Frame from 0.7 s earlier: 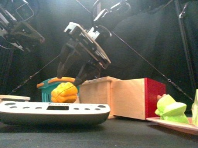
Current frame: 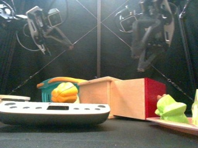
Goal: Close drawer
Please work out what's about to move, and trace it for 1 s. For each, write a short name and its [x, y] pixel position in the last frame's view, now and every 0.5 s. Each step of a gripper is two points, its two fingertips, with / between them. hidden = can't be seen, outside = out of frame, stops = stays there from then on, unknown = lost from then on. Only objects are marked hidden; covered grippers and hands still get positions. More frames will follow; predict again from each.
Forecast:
wooden drawer with red front: [136, 99] [136, 99] [130, 97]
left gripper: [72, 48]/[71, 47] [98, 75]/[97, 74] [102, 81]/[101, 80]
right gripper: [135, 58]/[140, 71] [163, 88]/[163, 91] [155, 94]/[156, 95]

